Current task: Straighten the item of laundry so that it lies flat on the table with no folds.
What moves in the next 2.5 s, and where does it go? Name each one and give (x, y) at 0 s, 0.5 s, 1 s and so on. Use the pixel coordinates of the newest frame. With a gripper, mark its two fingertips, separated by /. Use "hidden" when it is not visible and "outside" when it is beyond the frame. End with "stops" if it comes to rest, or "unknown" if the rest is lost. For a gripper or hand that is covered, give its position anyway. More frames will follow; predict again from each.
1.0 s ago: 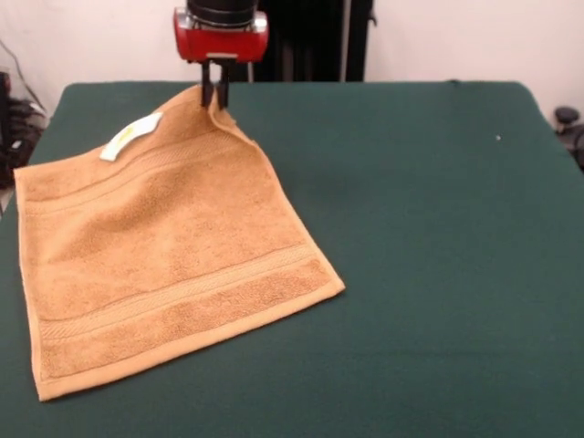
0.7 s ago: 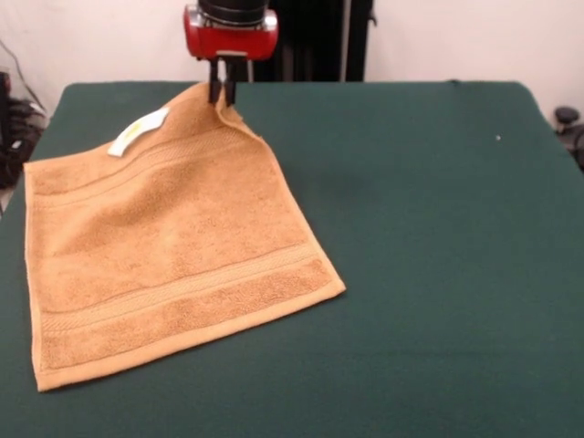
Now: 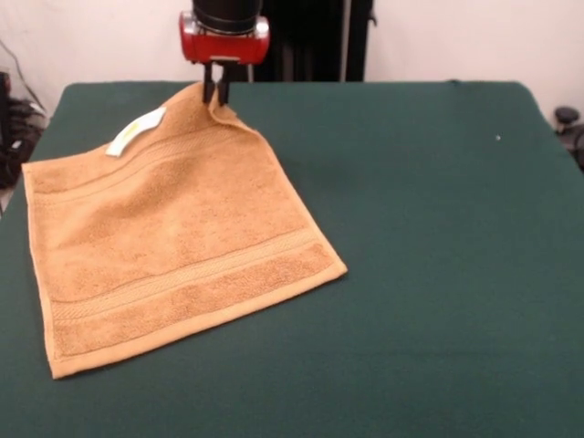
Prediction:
gripper: (219, 105)/(219, 105) (210, 107)/(193, 106) (209, 107)/(179, 104) (205, 92)/(174, 89) (187, 45)/(154, 40) (146, 76)/(109, 69)

